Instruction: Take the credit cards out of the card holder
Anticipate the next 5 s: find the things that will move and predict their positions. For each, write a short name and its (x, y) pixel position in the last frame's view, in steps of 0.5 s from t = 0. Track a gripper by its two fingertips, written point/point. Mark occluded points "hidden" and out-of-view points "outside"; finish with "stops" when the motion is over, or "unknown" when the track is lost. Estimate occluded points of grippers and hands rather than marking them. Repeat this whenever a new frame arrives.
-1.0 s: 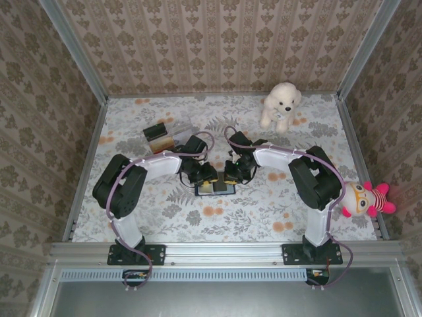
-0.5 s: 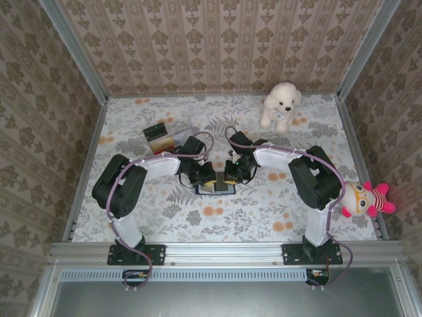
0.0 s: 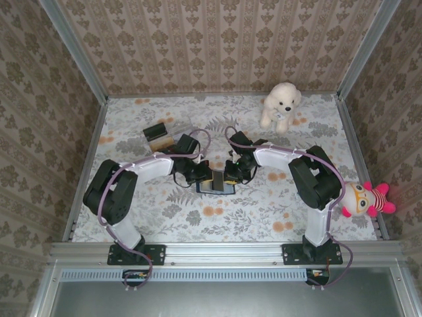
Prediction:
black credit card: (218, 180) (211, 182) (200, 169) (203, 153) (205, 138) (203, 128) (190, 128) (169, 128) (157, 129) stops
robot's left gripper: (211, 179)/(211, 179) (206, 180)/(206, 180) (196, 167)/(196, 167) (199, 147)/(199, 147) (197, 140)/(198, 139) (199, 131)/(199, 129) (185, 128)/(185, 128) (166, 132)/(166, 132) (149, 127)/(149, 127) (150, 128)/(150, 128) (151, 132)/(151, 132)
robot's right gripper: (227, 181)/(228, 182) (226, 180)/(229, 181) (216, 160)/(226, 163) (207, 142)/(211, 147) (207, 135)/(207, 135) (206, 123)/(206, 123) (212, 123)/(216, 136) (223, 148)/(239, 156) (226, 151)/(242, 158) (226, 147)/(241, 155) (224, 144)/(239, 153)

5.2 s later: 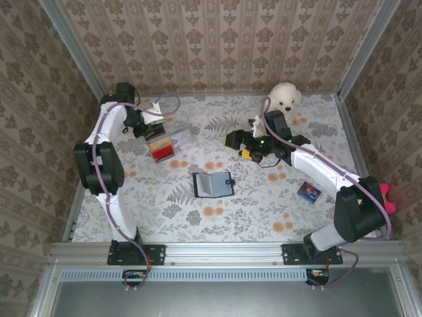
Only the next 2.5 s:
robot's left gripper: (151, 132)/(151, 132) (149, 126)/(151, 131) (142, 106)/(155, 117) (120, 127)/(145, 129) (117, 162)/(141, 158) (124, 156)/(147, 154)
robot's right gripper: (224, 144)/(239, 153) (224, 144)/(238, 153) (235, 145)/(254, 152) (282, 129)/(308, 134) (297, 147)/(321, 152) (289, 142)/(313, 145)

